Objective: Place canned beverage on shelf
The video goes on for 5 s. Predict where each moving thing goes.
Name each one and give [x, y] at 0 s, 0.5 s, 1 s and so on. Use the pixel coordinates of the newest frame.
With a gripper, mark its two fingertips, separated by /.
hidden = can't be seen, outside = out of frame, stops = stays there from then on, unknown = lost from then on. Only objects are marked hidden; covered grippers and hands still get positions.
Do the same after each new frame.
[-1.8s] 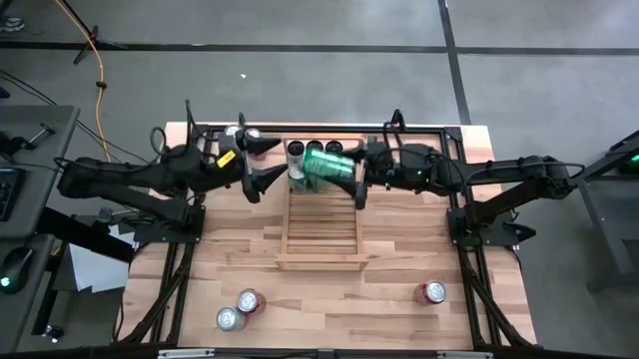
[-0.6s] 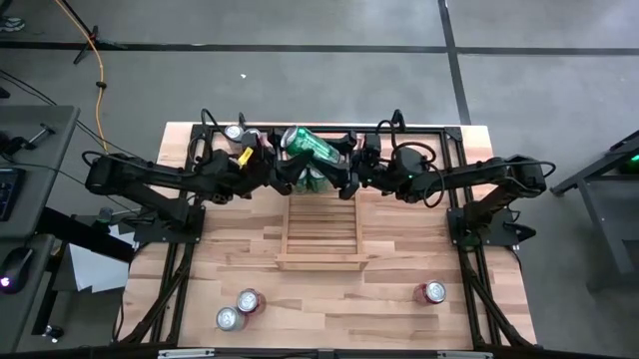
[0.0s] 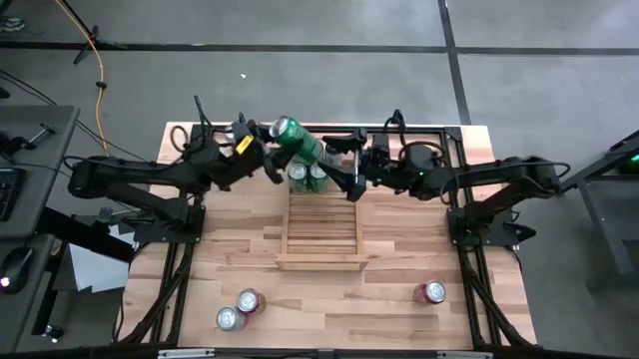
green soda can: [297, 140] [308, 179] [318, 195] [326, 199] [329, 203] [332, 203] [358, 206] [363, 198] [355, 187] [345, 177] [340, 175]
robot's left gripper: [294, 125]/[303, 140] [308, 166]/[314, 183] [327, 178]/[328, 199] [337, 185]/[337, 206] [338, 187]/[338, 208] [337, 182]/[337, 210] [308, 170]/[312, 195] [271, 155]/[278, 171] [265, 144]/[273, 159] stops
robot's right gripper: [320, 160]/[323, 137] [324, 183]/[329, 162] [323, 195]/[325, 172] [317, 204]/[317, 180] [318, 206]/[318, 186] [319, 206]/[319, 188] [345, 203]/[346, 184] [355, 208]/[358, 195] [341, 181]/[349, 166] [333, 174]/[342, 161] [328, 168]/[337, 156]

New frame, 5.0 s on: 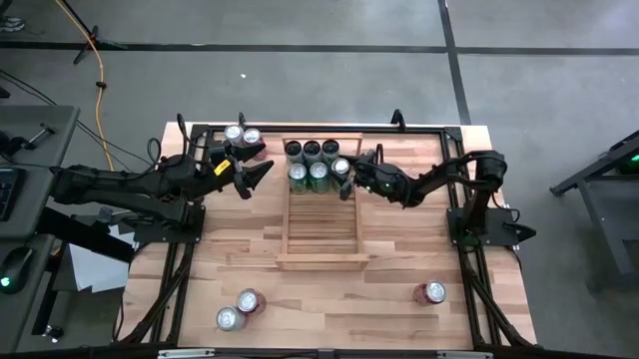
robot's right gripper: [329, 169]/[339, 157] [322, 168]/[333, 155] [322, 166]/[332, 153] [327, 165]/[335, 150] [361, 183]/[361, 183] [349, 180]/[349, 180] [342, 177]/[342, 177] [359, 208]/[359, 208] [365, 239]/[365, 239] [368, 253]/[368, 253] [367, 249]/[367, 249]

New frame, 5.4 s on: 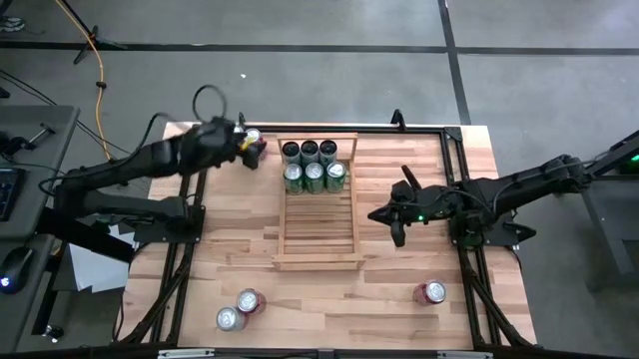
red soda can: [255, 144] [255, 144] [255, 145] [255, 145] [257, 143] [258, 158] hidden hidden hidden hidden hidden
robot's left gripper: [247, 134]/[266, 142] [247, 120]/[265, 130] [246, 126]/[260, 141] [245, 135]/[259, 150] [249, 134]/[259, 147] [241, 137]/[250, 153] [271, 184]/[264, 204] [297, 189]/[283, 203] [304, 191]/[289, 202] [302, 187]/[289, 199] [303, 178]/[286, 196]
robot's right gripper: [368, 216]/[368, 216] [366, 212]/[366, 212] [361, 216]/[361, 216] [360, 218]/[360, 218] [360, 218]/[360, 218] [348, 207]/[348, 207] [347, 197]/[347, 197] stops

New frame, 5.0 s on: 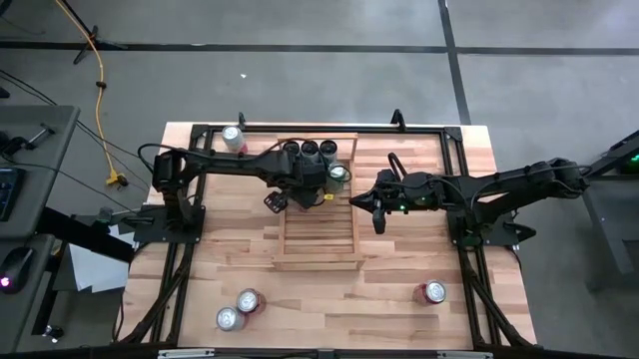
robot's left gripper: [303, 178]/[286, 196] [301, 174]/[286, 194] [292, 172]/[294, 198] [270, 186]/[277, 197] [266, 197]/[266, 197] [269, 203]/[269, 203] [271, 209]/[271, 209] [279, 216]/[279, 216] [281, 217]/[281, 217] [270, 217]/[270, 217] [269, 196]/[269, 196]
robot's right gripper: [350, 201]/[350, 201] [350, 201]/[350, 201] [340, 204]/[340, 204] [322, 214]/[322, 214] [317, 211]/[317, 211] [317, 208]/[317, 208] [316, 202]/[316, 202] [312, 202]/[312, 202] [310, 203]/[310, 203] [319, 206]/[319, 206] [350, 193]/[350, 193]

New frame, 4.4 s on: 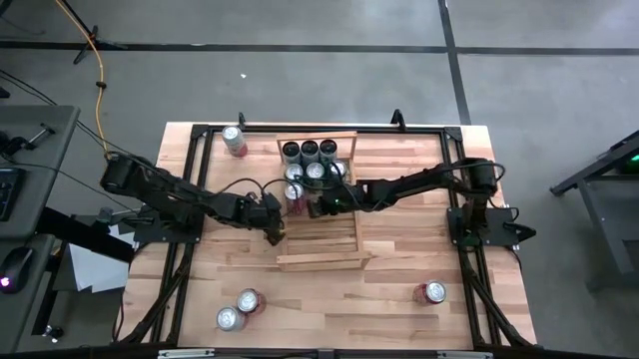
robot's left gripper: [276, 219]/[276, 219] [271, 206]/[271, 206] [266, 185]/[266, 185] stops
robot's right gripper: [312, 206]/[312, 206] [346, 195]/[346, 195] [359, 180]/[359, 180] [358, 180]/[358, 180] [358, 180]/[358, 180] [358, 180]/[358, 180] [356, 192]/[359, 178] [355, 202]/[359, 176] [369, 234]/[367, 216] [418, 278]/[434, 263] [425, 296]/[449, 285]

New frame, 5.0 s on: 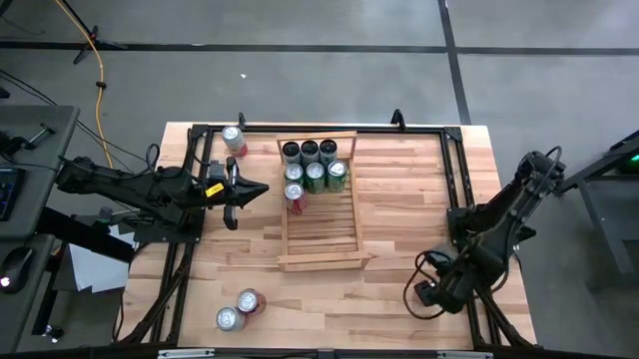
red soda can: hidden hidden [429, 293] hidden hidden hidden hidden hidden [418, 285] [413, 287] hidden
robot's right gripper: [425, 296]/[449, 285] [421, 297]/[449, 290] [416, 298]/[444, 294] [419, 296]/[436, 286] [430, 293]/[423, 272] [422, 292]/[415, 268] [423, 301]/[420, 273] [422, 297]/[414, 268] [424, 295]/[406, 271] [423, 299]/[404, 277] [420, 299]/[402, 278]

